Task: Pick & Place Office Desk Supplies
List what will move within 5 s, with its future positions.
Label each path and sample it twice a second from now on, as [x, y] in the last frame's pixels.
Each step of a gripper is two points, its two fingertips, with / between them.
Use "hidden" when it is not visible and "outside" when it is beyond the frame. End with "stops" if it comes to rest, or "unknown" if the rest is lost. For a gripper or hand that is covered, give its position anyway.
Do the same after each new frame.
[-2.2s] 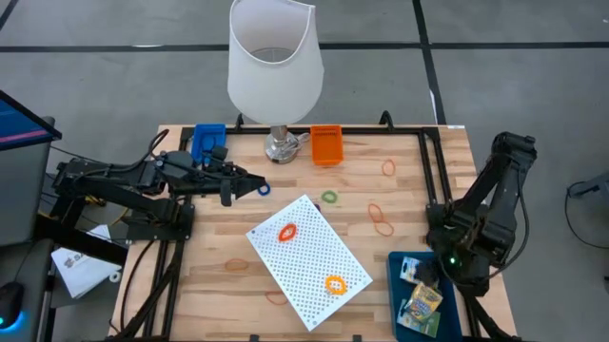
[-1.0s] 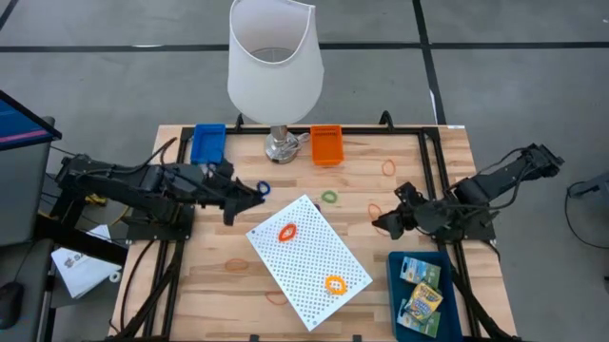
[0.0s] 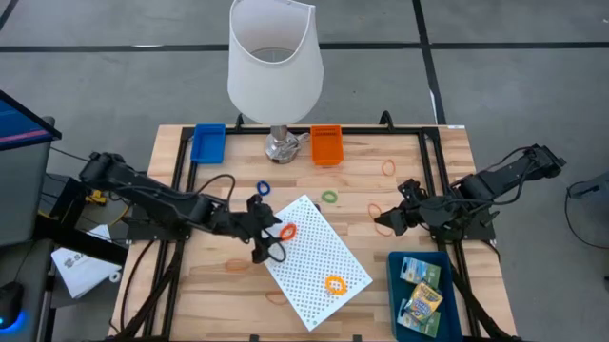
red hair tie: [287, 232] [289, 232] [286, 219] [260, 193] hidden hidden [213, 146] hidden [213, 146] stops
robot's left gripper: [282, 222]/[285, 237] [288, 221]/[291, 233] [289, 220]/[290, 221] [257, 183]/[257, 183] [210, 159]/[211, 159] [204, 144]/[205, 144] [199, 138]/[201, 137] [204, 135]/[211, 131] [238, 169]/[243, 175] [255, 183]/[260, 192] [259, 184]/[263, 190]
robot's right gripper: [375, 220]/[380, 216] [375, 220]/[380, 216] [375, 221]/[380, 216] [375, 219]/[380, 215] [374, 214]/[381, 210] stops

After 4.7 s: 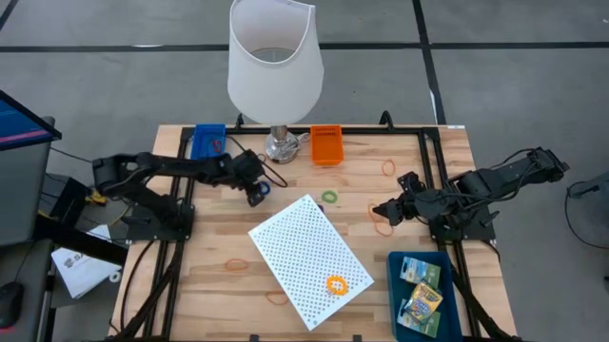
blue hair tie: [264, 188] [255, 180] [247, 173] [234, 158] [225, 122] [221, 131] [218, 143] [216, 144] [214, 146] hidden [213, 147]
robot's left gripper: [257, 180]/[261, 188] [258, 185]/[260, 189] [255, 174]/[255, 174] [230, 156]/[230, 156] [220, 122]/[220, 122] [213, 127]/[213, 127] [206, 139]/[206, 139] [205, 136]/[207, 136] [202, 134]/[214, 133] [234, 150]/[241, 153] [241, 182]/[243, 189]
robot's right gripper: [373, 210]/[380, 206] [373, 210]/[380, 206] [373, 210]/[380, 206] [373, 206]/[380, 203] [373, 204]/[380, 200] [373, 204]/[380, 200] [374, 204]/[381, 200] [375, 204]/[382, 200] [375, 204]/[382, 200] [374, 201]/[381, 197] [367, 241]/[370, 233]

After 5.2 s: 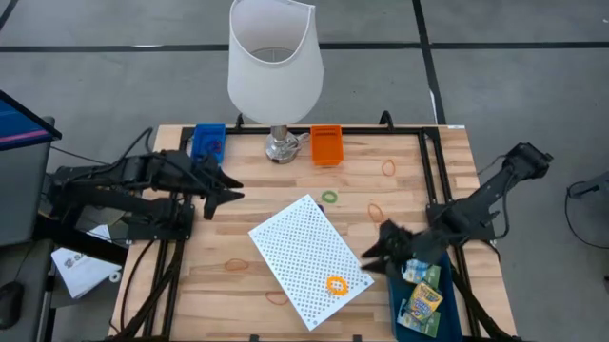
yellow-orange hair tie: [337, 285] [337, 285] [335, 283] [332, 278] [331, 275] [330, 272] [329, 272] [329, 272] [328, 272] [326, 276] [325, 277]
robot's left gripper: [243, 187]/[244, 195] [244, 194]/[244, 203] [243, 202]/[242, 212] stops
robot's right gripper: [360, 270]/[361, 260] [338, 299]/[338, 287] [333, 300]/[333, 288] [328, 288]/[329, 278] [331, 281]/[331, 279] [330, 275]/[330, 275] [328, 269]/[328, 269] [324, 273]/[325, 255] [323, 276]/[323, 259] [325, 275]/[325, 265] [326, 270]/[326, 269]

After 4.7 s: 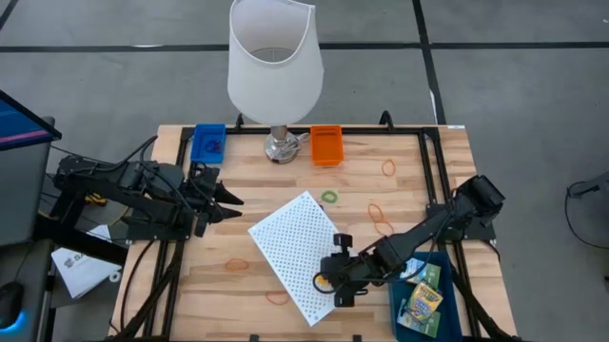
yellow-orange hair tie: [325, 277] [325, 277] [317, 252] [308, 226] [302, 205] [299, 192] [297, 180] stops
robot's left gripper: [244, 204]/[242, 214] [244, 204]/[242, 214] [244, 204]/[243, 213] [249, 202]/[247, 212] [270, 194]/[269, 206] [278, 166]/[282, 184] [286, 165]/[290, 182] [290, 166]/[294, 184] [293, 165]/[297, 179] [295, 172]/[295, 174] [295, 173]/[296, 174]
robot's right gripper: [325, 272]/[325, 268] [325, 269]/[325, 269] [319, 256]/[319, 256] [310, 229]/[310, 229] [301, 188]/[301, 188] [301, 172]/[301, 172] stops

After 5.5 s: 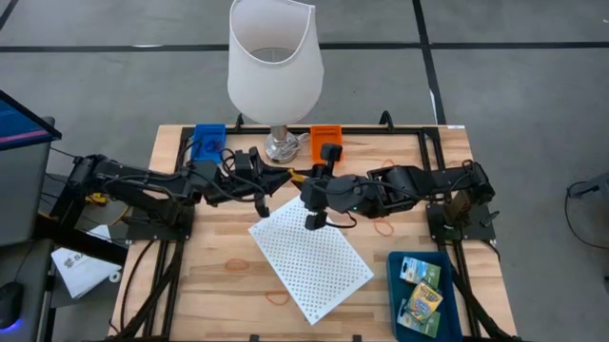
yellow-orange hair tie: [297, 176] [302, 166] [251, 154] hidden hidden hidden [215, 150] [213, 152] [212, 154] hidden hidden
robot's left gripper: [295, 171]/[295, 172] [294, 164]/[294, 165] [243, 154]/[243, 154] [215, 147]/[215, 147] [214, 141]/[214, 141] [212, 140]/[212, 140] [210, 140]/[214, 140] [213, 140]/[223, 139] [230, 146]/[236, 148] [242, 154]/[246, 156] [250, 145]/[253, 146]
robot's right gripper: [293, 179]/[295, 171] [305, 168]/[309, 156] [340, 158]/[345, 146] [347, 158]/[353, 146] [348, 157]/[354, 146] [349, 158]/[355, 146] [349, 158]/[355, 147] [349, 158]/[355, 147] [359, 152]/[367, 142] [367, 170]/[377, 166] [351, 193]/[360, 189]

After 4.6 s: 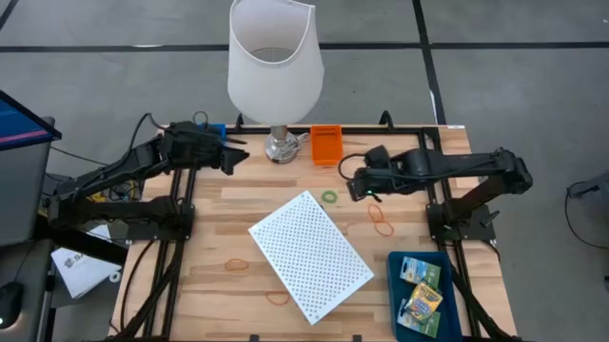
green hair tie: [329, 197] [329, 197] [329, 197] [329, 197] [329, 197] [330, 197] [333, 198] [330, 192] [327, 185] [307, 187] [307, 186]
robot's left gripper: [245, 152]/[249, 154] [250, 143]/[253, 143] [250, 137]/[253, 137] [252, 135]/[255, 135] [256, 137]/[259, 137] [257, 137]/[260, 137] [259, 141]/[262, 142] [265, 156]/[267, 160] [291, 180]/[291, 194] [304, 185]/[304, 198] [304, 187]/[304, 188]
robot's right gripper: [362, 179]/[372, 175] [345, 193]/[354, 190] [343, 189]/[350, 188] [338, 195]/[344, 194] [332, 195]/[338, 194] [334, 197]/[338, 196] [344, 184]/[344, 184] [352, 175]/[352, 175] [335, 183]/[335, 183] [315, 185]/[315, 185] [315, 185]/[315, 185]

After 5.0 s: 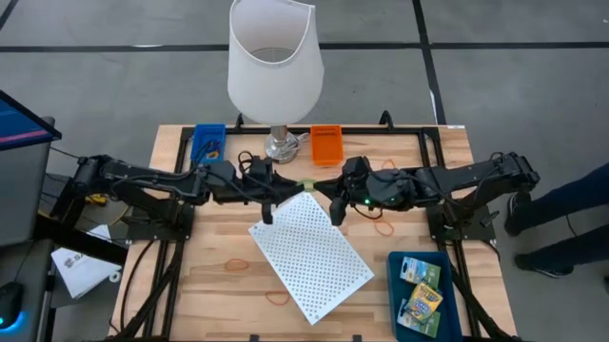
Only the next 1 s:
green hair tie: [307, 186] [272, 173] [236, 159]
robot's left gripper: [304, 187]/[304, 188] [288, 185]/[288, 185] [230, 161]/[230, 161]
robot's right gripper: [315, 185]/[315, 185] [320, 183]/[325, 177] [339, 181]/[347, 175]

